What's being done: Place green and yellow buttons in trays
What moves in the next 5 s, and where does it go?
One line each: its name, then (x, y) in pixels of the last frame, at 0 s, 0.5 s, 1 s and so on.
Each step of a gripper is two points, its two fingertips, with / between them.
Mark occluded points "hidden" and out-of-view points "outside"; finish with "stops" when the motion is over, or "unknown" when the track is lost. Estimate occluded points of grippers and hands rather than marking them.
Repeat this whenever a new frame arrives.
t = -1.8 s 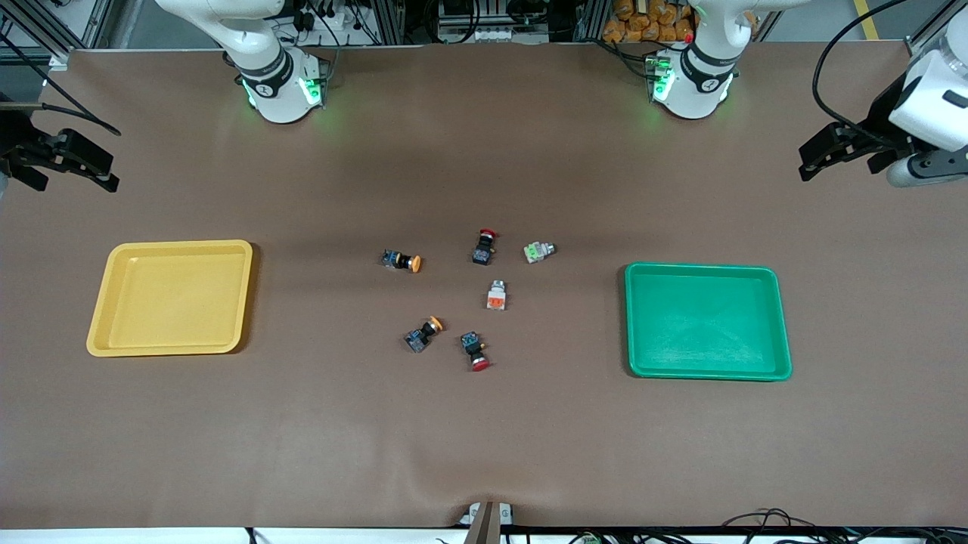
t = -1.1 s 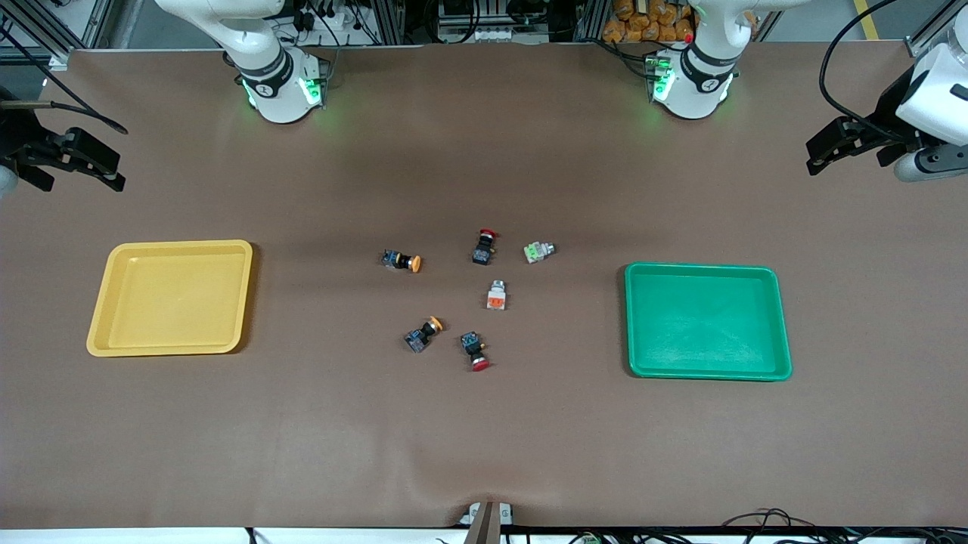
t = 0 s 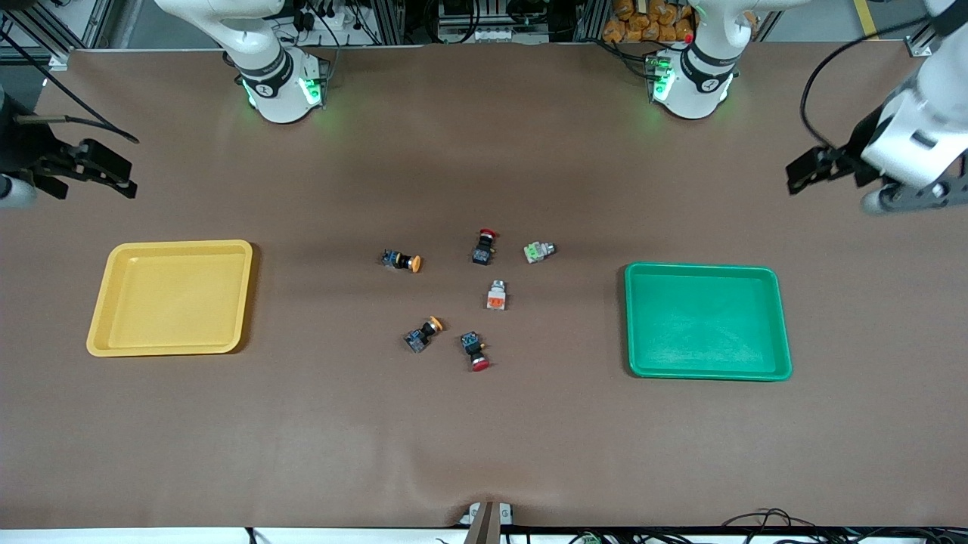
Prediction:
white and green button: (538, 251) (538, 251) (538, 251) hidden hidden hidden hidden hidden (617, 279) (695, 293) (725, 298)
robot's left gripper: (792, 191)/(853, 183) (676, 241)/(725, 230) (567, 254)/(604, 238) (531, 256)/(567, 242) (520, 258)/(554, 246) (520, 258)/(554, 245) (525, 261)/(553, 252) (530, 266)/(554, 258) (617, 291)/(643, 279) (701, 308)/(726, 295) (726, 311)/(751, 297)
robot's right gripper: (69, 193)/(133, 192) (77, 200)/(139, 199) (81, 204)/(142, 202) (113, 222)/(169, 221) (122, 230)/(177, 230) (144, 231)/(197, 237) (194, 242)/(241, 261) (252, 253)/(294, 275) (324, 252)/(357, 283) (360, 249)/(383, 283) (365, 254)/(385, 287)

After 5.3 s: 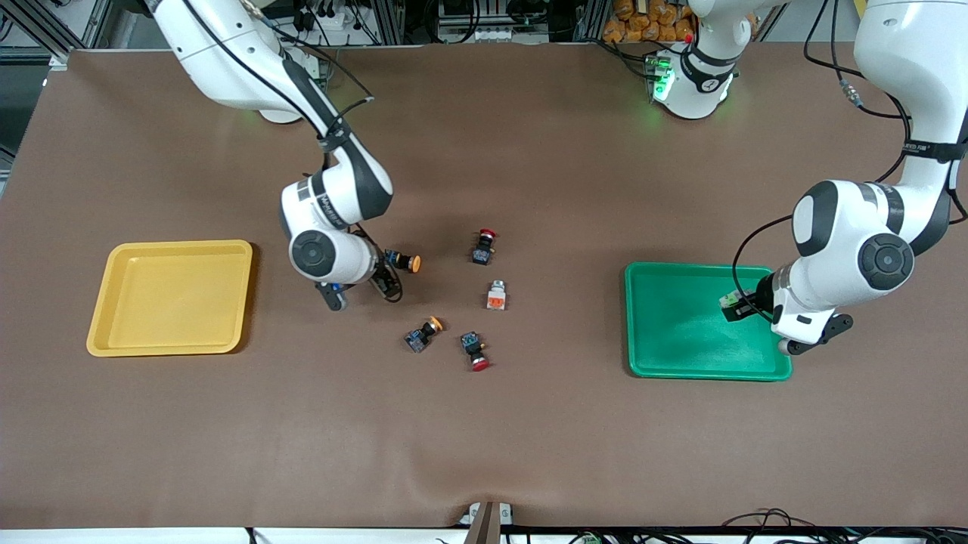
white and green button: (734, 301) (719, 321) hidden hidden (717, 325) stops
yellow-capped black button: (401, 261) (401, 261) (402, 261) (387, 259) (340, 258) (279, 265) (217, 272) (179, 275) (167, 277) (174, 280) hidden
robot's left gripper: (729, 314)/(754, 301) (723, 323)/(760, 304) (686, 323)/(720, 301) (604, 324)/(634, 294) (544, 315)/(563, 279) (517, 309)/(531, 274) (504, 309)/(515, 273) (502, 312)/(512, 276) (495, 313)/(505, 278) stops
robot's right gripper: (374, 248)/(394, 281) (390, 246)/(406, 273) (394, 247)/(407, 270) (396, 254)/(402, 265) (335, 252)/(346, 261) (248, 258)/(261, 262) (200, 266)/(212, 266) (176, 275)/(186, 268) (162, 281)/(173, 268) (168, 279)/(195, 263) (219, 282)/(253, 283)

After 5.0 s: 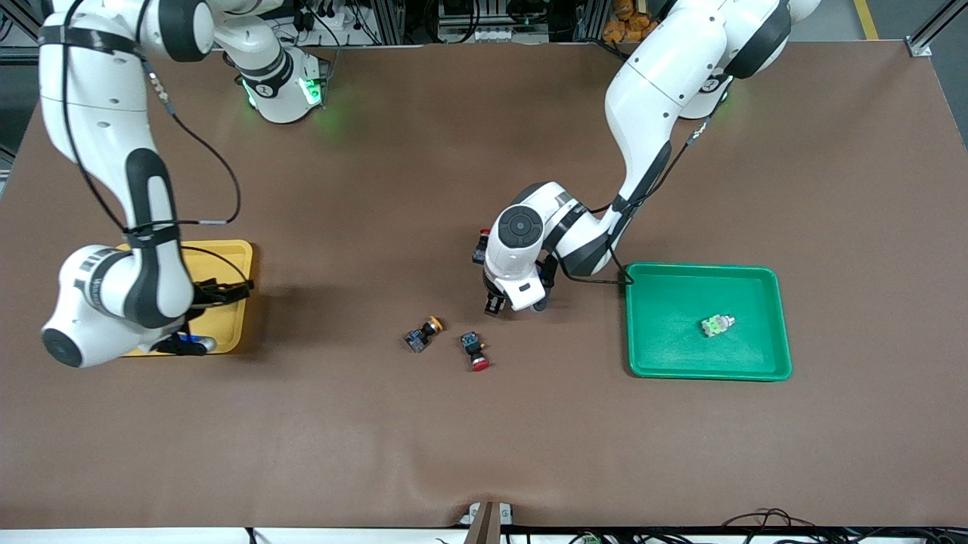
white and orange button: (496, 296) (516, 321) (575, 348) (646, 362) (683, 352) (701, 348) (690, 355) (677, 363) (668, 362) stops
yellow-capped black button: (423, 334) (423, 334) (423, 334) (423, 334) (423, 334) (419, 330) (381, 317) (285, 304) (228, 296) (213, 296) (213, 296)
robot's left gripper: (493, 307)/(500, 283) (513, 331)/(520, 305) (571, 359)/(583, 332) (646, 370)/(662, 344) (696, 356)/(717, 333) (703, 346)/(726, 325) (688, 357)/(709, 338) (673, 367)/(693, 347) (662, 367)/(680, 348) (658, 365)/(677, 346) (670, 364)/(698, 336)
robot's right gripper: (219, 282)/(254, 284) (270, 285)/(304, 303) (340, 296)/(370, 324) (386, 318)/(410, 348) (402, 323)/(424, 350) (420, 330)/(428, 340) (382, 313)/(393, 321) (281, 299)/(293, 303) (220, 292)/(232, 291) (210, 297)/(222, 295) (198, 299)/(227, 292)

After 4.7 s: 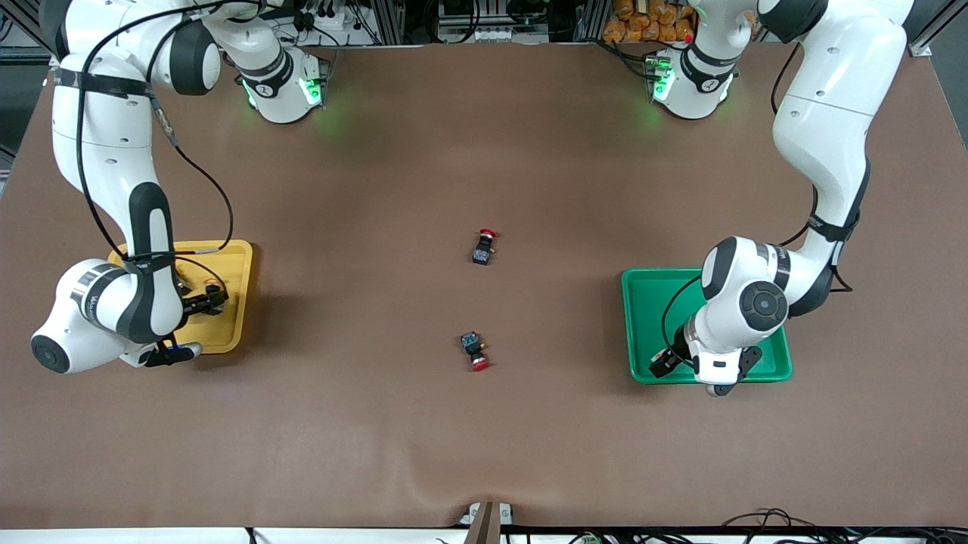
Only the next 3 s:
robot's left gripper: (657, 368)/(682, 342) (690, 361)/(723, 333) (762, 316)/(811, 293) (807, 265)/(863, 249) (833, 217)/(891, 207) (817, 186)/(876, 181) (819, 163)/(884, 158)
robot's right gripper: (209, 298)/(226, 294) (190, 303)/(223, 294) (173, 311)/(214, 310) (117, 305)/(164, 298) (38, 240)/(92, 235) (42, 209)/(97, 204) (47, 199)/(106, 193)

